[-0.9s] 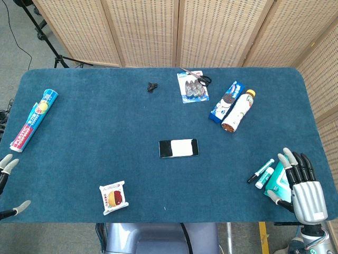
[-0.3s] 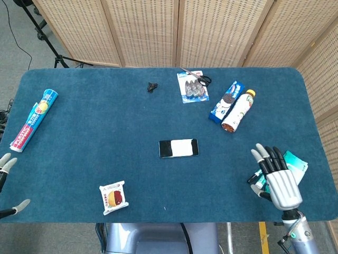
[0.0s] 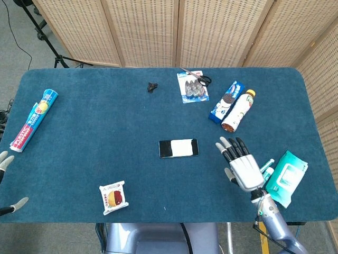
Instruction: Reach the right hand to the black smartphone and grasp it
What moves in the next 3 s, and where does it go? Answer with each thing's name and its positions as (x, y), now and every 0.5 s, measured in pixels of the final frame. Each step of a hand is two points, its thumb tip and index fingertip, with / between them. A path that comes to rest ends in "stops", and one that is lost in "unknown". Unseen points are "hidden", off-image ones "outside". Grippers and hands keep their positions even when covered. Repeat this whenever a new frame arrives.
black smartphone: (178, 148) (178, 148) (178, 148) (178, 148) (178, 148) (180, 142) (182, 138)
right robot hand: (226, 169)/(217, 143) (196, 166)/(185, 143) (187, 158)/(176, 140) (182, 156)/(172, 140) (182, 155)/(173, 142) (185, 147)/(178, 134) (186, 143)/(181, 129)

